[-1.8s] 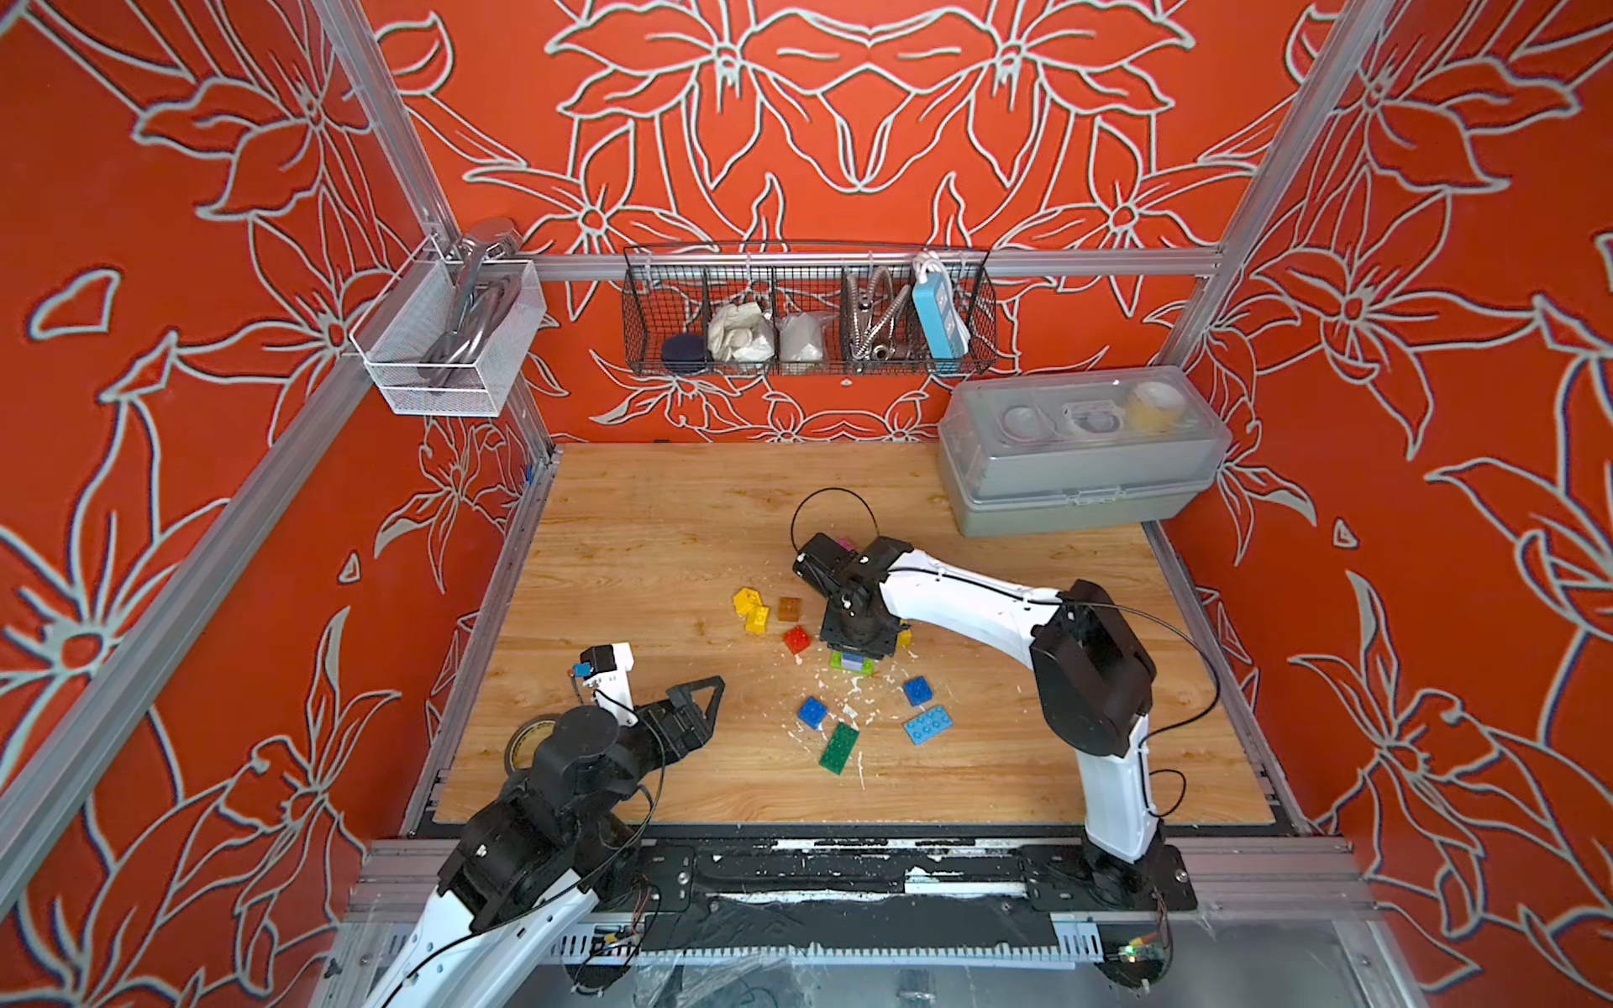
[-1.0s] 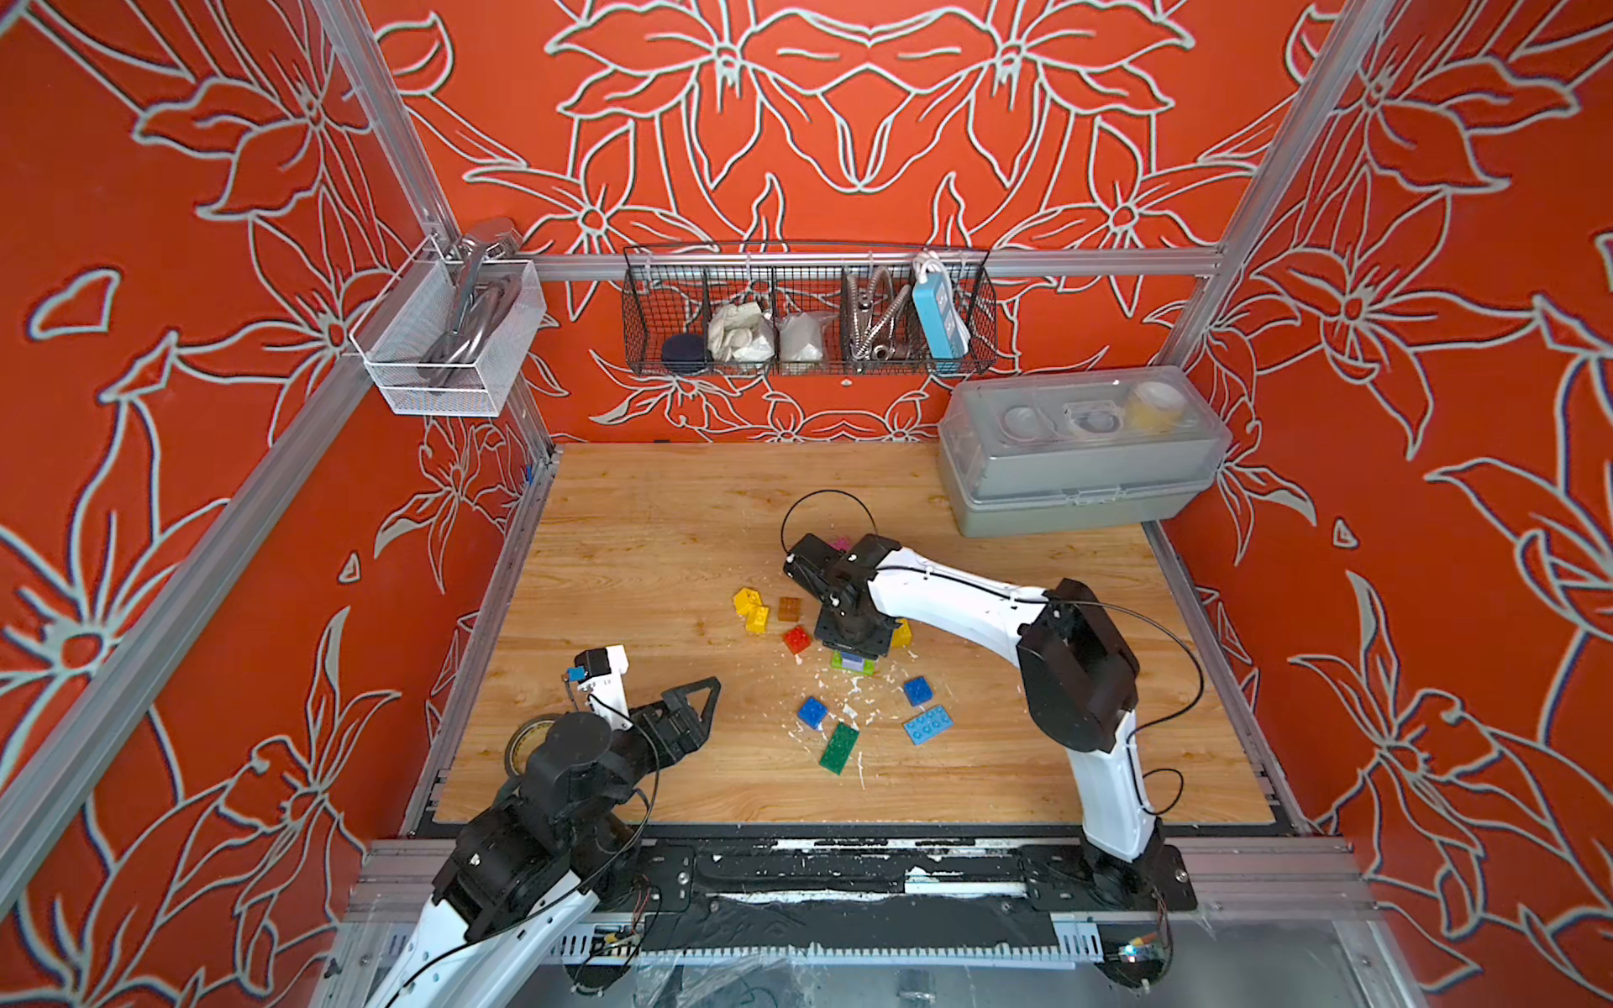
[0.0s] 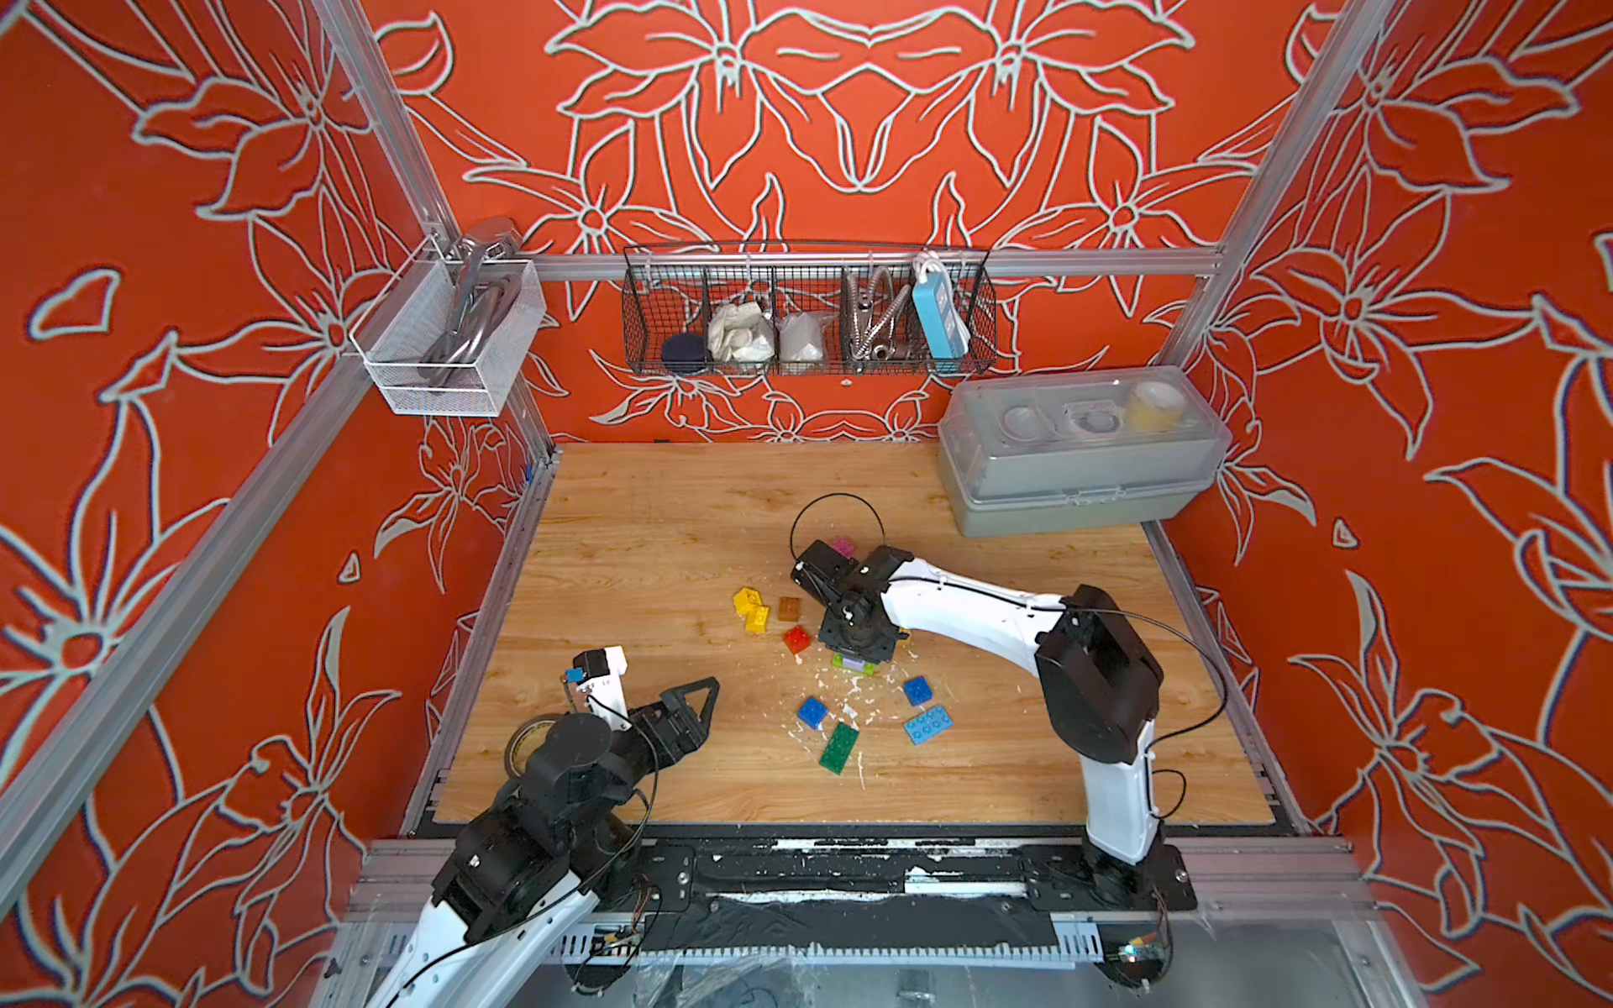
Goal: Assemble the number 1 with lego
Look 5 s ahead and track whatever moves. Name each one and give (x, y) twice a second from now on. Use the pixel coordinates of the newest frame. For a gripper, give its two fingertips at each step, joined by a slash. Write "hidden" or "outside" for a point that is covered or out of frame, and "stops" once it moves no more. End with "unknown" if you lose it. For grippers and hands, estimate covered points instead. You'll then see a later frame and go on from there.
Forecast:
blue square lego brick: (812, 711) (812, 711) (812, 711) (812, 711) (812, 711) (812, 711) (812, 711) (812, 711) (812, 712) (807, 709) (830, 663)
robot's left gripper: (671, 703)/(715, 682) (671, 703)/(715, 682) (671, 703)/(716, 682) (671, 703)/(716, 682) (673, 705)/(719, 683) (689, 699)/(743, 666) (753, 727)/(794, 681) (790, 723)/(823, 687) (800, 728)/(827, 706) (802, 714)/(820, 704) (819, 663)/(839, 658)
robot's right gripper: (847, 645)/(868, 651) (851, 648)/(872, 653) (853, 643)/(873, 649) (850, 648)/(871, 651) (843, 643)/(867, 641) (856, 639)/(897, 635) (974, 671)/(1028, 668) (972, 676)/(1027, 669) (975, 673)/(1030, 665) (976, 672)/(1032, 664) (975, 680)/(1044, 673)

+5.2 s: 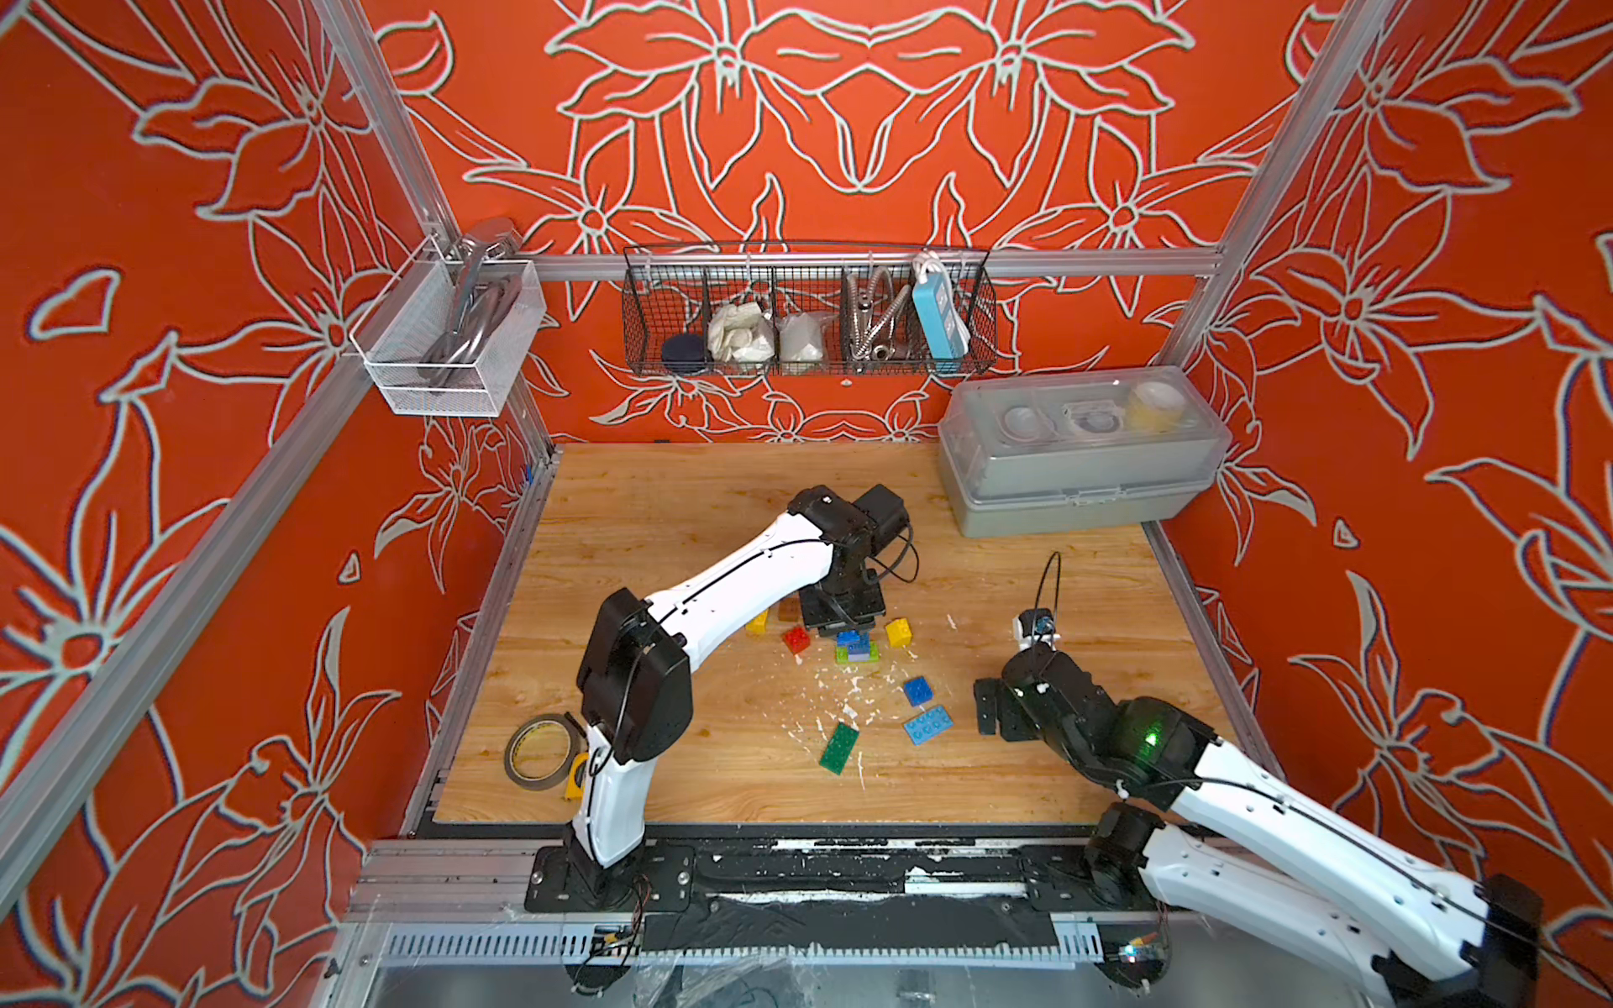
robot's left gripper: (838, 635)/(858, 631) (850, 632)/(869, 630) (852, 629)/(872, 628) (850, 637)/(869, 637) (849, 637)/(868, 636) (848, 632)/(867, 631) (848, 633)/(867, 632) (848, 633)/(867, 632) (835, 629)/(867, 629) (806, 613)/(868, 611) (691, 649)/(761, 648)
robot's right gripper: (976, 687)/(1046, 682) (978, 684)/(1047, 681) (978, 684)/(1048, 682) (977, 686)/(1046, 683) (976, 687)/(1046, 684) (975, 687)/(1044, 683) (976, 686)/(1045, 683) (978, 686)/(1048, 683) (981, 691)/(1051, 687) (973, 667)/(1043, 665) (914, 629)/(972, 621)

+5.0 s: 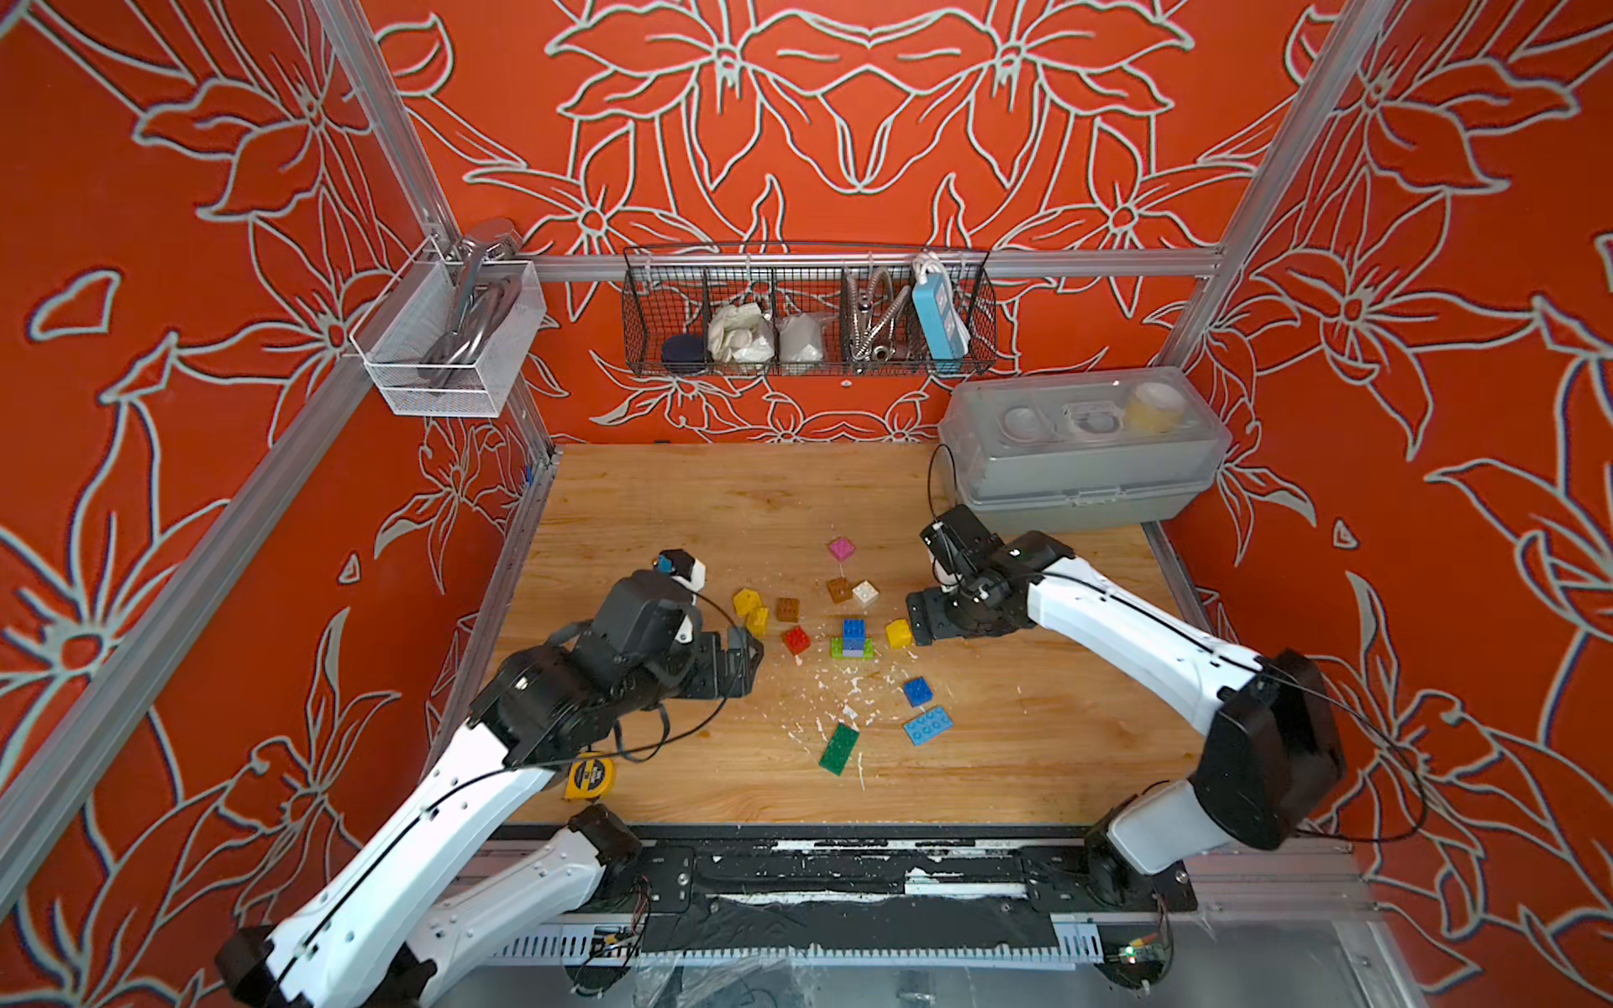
yellow square lego brick: (897, 633) (897, 633) (897, 633) (899, 634) (900, 635) (889, 631) (878, 627) (867, 622) (857, 626) stops
robot's right gripper: (914, 629)/(972, 620) (885, 622)/(921, 613) (884, 627)/(916, 619) (884, 635)/(914, 629) (887, 634)/(911, 632) (893, 635)/(913, 633) (891, 623)/(913, 624) (852, 614)/(875, 615) stops

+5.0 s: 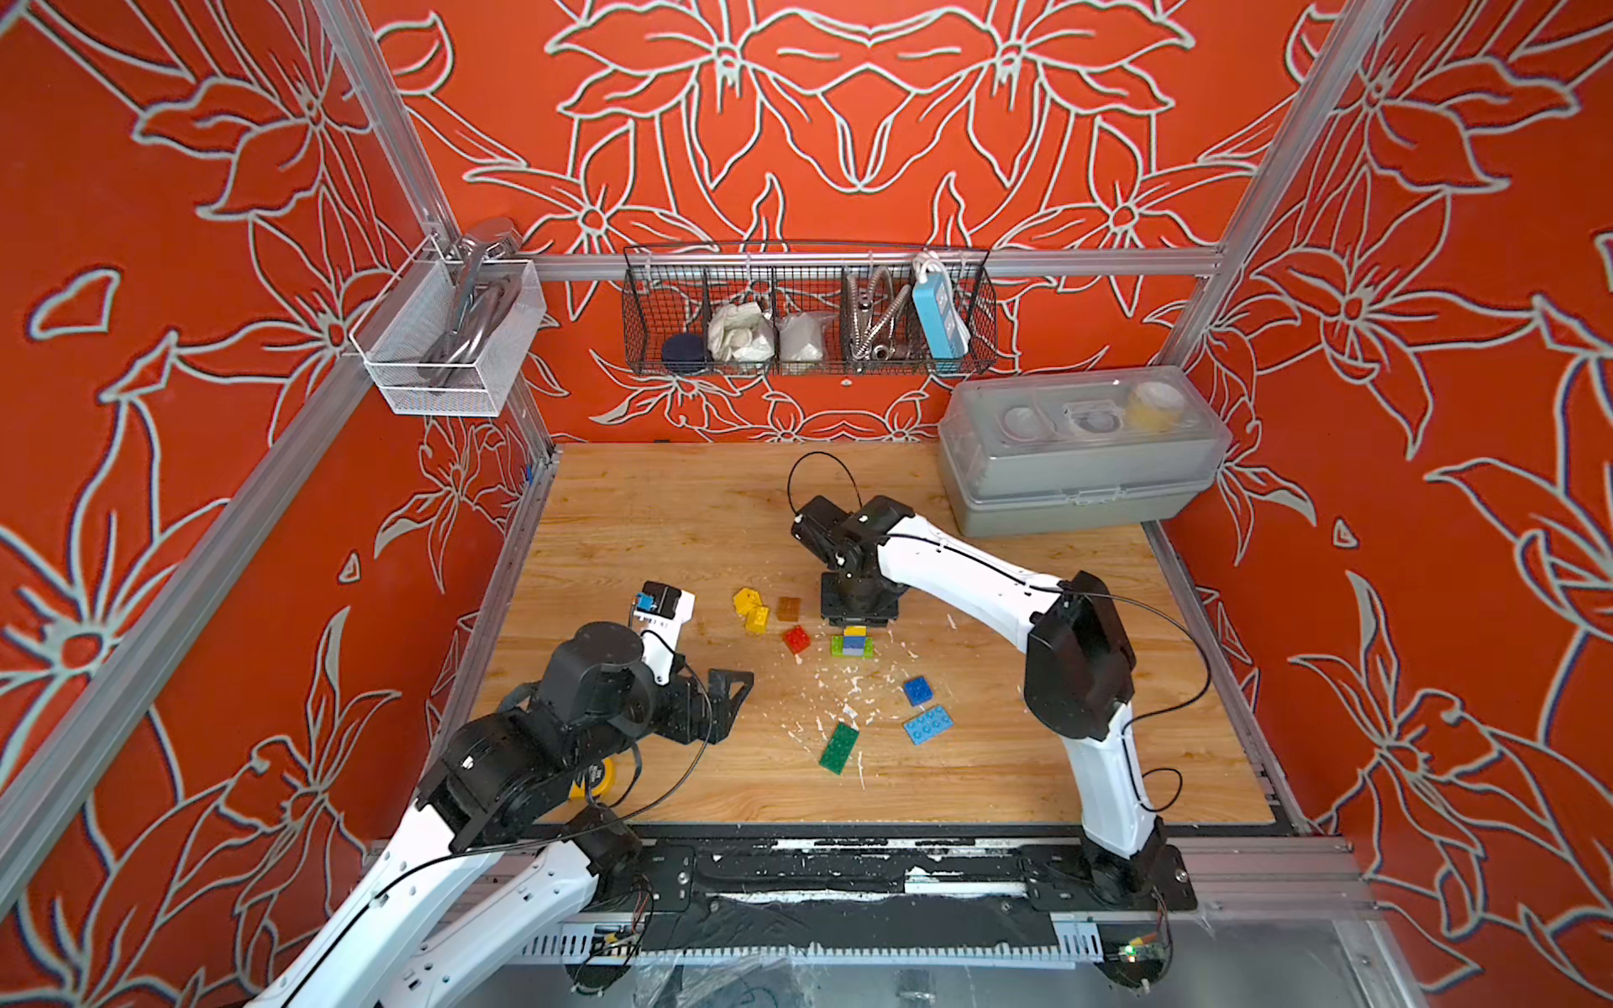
lime green lego plate: (852, 648) (852, 648) (852, 648) (852, 648) (852, 648) hidden (865, 644) (897, 635) (930, 626) (948, 634) (955, 653)
lavender lego brick: (854, 643) (854, 643) (854, 643) (854, 643) (854, 643) hidden hidden hidden (943, 615) (948, 628) (955, 645)
blue square lego brick: (854, 638) (854, 638) (854, 638) (854, 638) (854, 638) hidden hidden hidden (943, 600) (948, 610) (955, 627)
yellow square lego brick: (854, 630) (854, 630) (854, 630) hidden hidden hidden hidden hidden (943, 585) (948, 594) (955, 610)
robot's right gripper: (844, 623)/(866, 624) (844, 622)/(866, 624) (844, 624)/(866, 625) (842, 624)/(866, 625) (834, 639)/(881, 636) (832, 630)/(871, 631) (834, 628)/(865, 629) (848, 627)/(870, 628) (916, 590)/(939, 590) (941, 619)/(963, 615) (942, 630)/(963, 629)

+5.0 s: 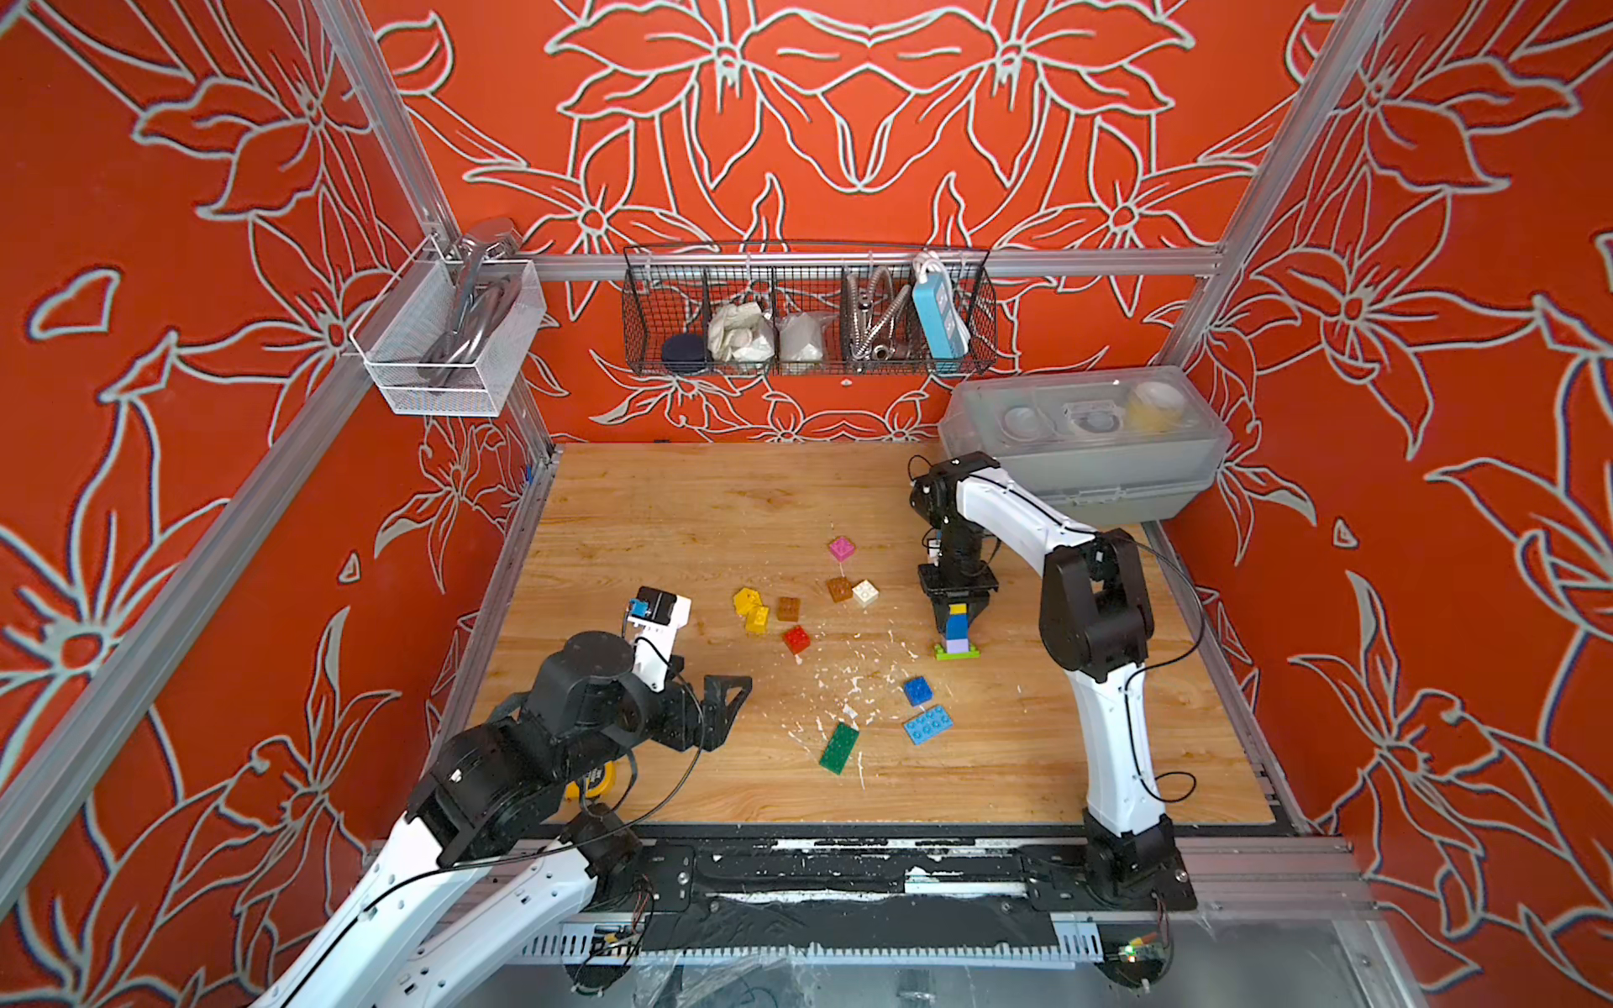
robot's left gripper: (687, 662)/(750, 683) (688, 662)/(752, 682) (688, 661)/(751, 681) (694, 663)/(759, 679) (759, 752)/(822, 741) (803, 769)/(844, 732) (832, 765)/(865, 720) (809, 719)/(855, 686) (813, 755)/(872, 729) (817, 738)/(865, 719) (816, 732)/(859, 725)
robot's right gripper: (942, 630)/(963, 629) (951, 638)/(972, 638) (946, 635)/(982, 635) (978, 637)/(1035, 648) (990, 654)/(1057, 662) (988, 675)/(1053, 685) (985, 676)/(1051, 685) (976, 686)/(1041, 693) stops

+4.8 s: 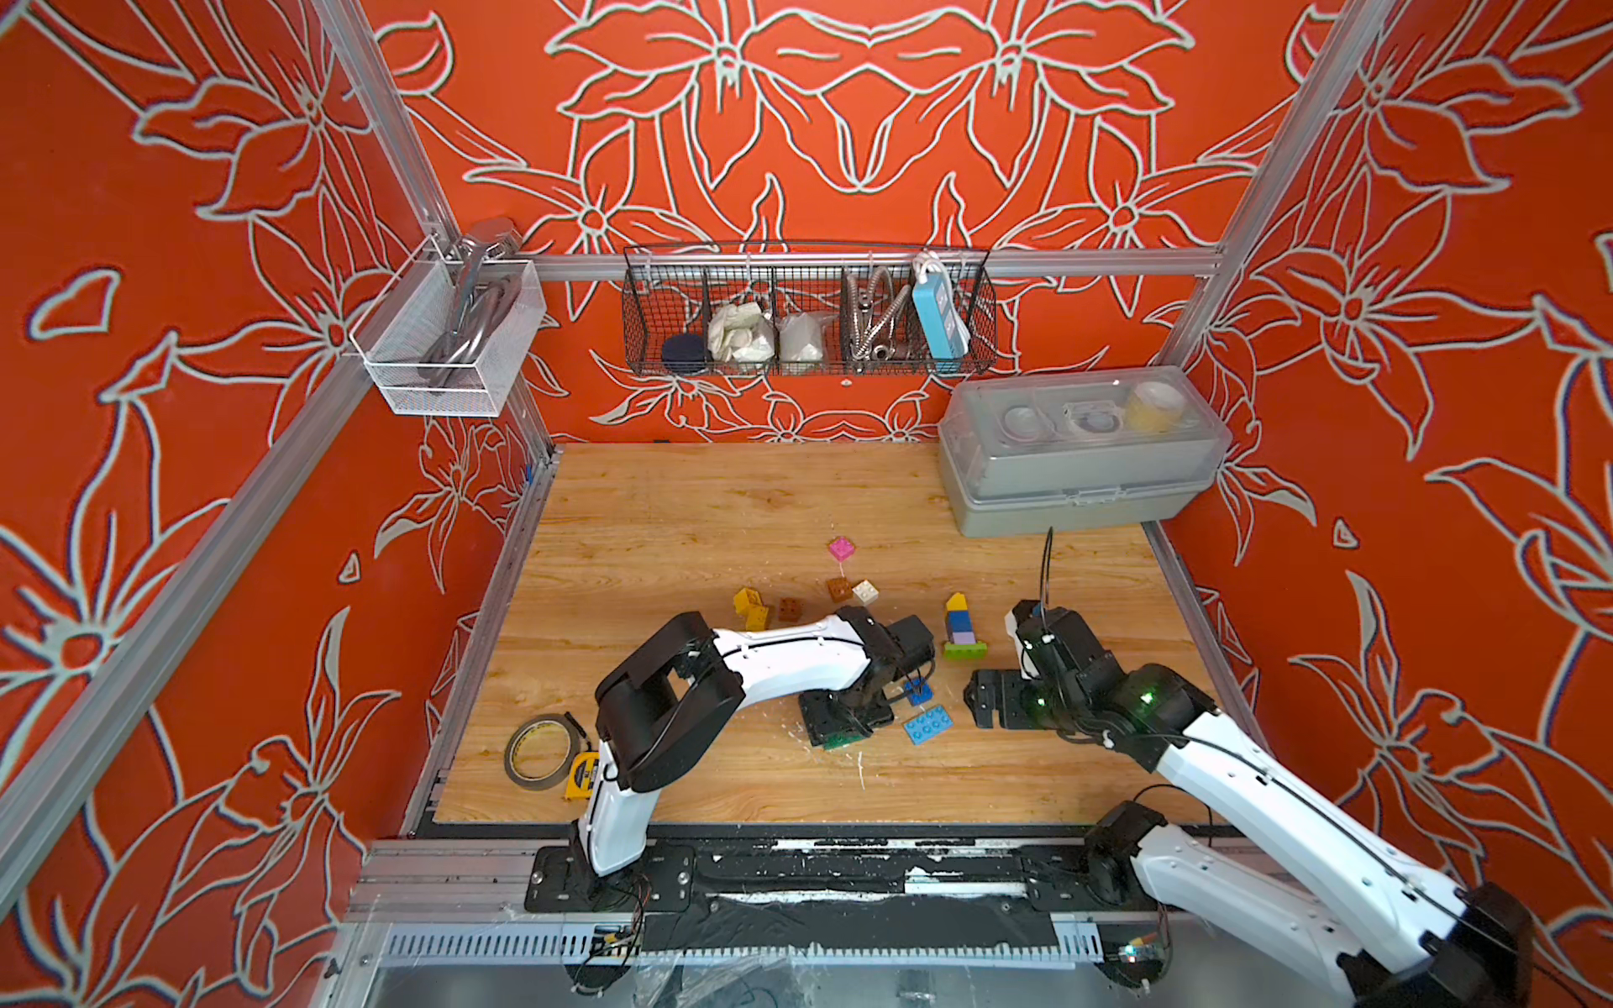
dark green lego plate: (839, 736) (832, 731) (813, 701) (813, 688) stops
blue square lego brick: (917, 688) (917, 688) (917, 688) (917, 688) (917, 688) (917, 688) (917, 688) (917, 688) (918, 690) (908, 682) (869, 667)
robot's left gripper: (817, 735)/(863, 722) (811, 725)/(852, 724) (790, 694)/(829, 697) (795, 678)/(835, 677) (786, 659)/(852, 656) (703, 707)/(767, 693) stops
robot's right gripper: (966, 695)/(1031, 695) (969, 696)/(1034, 696) (966, 694)/(1032, 694) (964, 694)/(1031, 694) (966, 676)/(1032, 676) (918, 675)/(966, 667) (910, 688)/(943, 679) (901, 691)/(927, 683) (902, 692)/(928, 685) (908, 694)/(928, 690) (849, 660)/(870, 657)

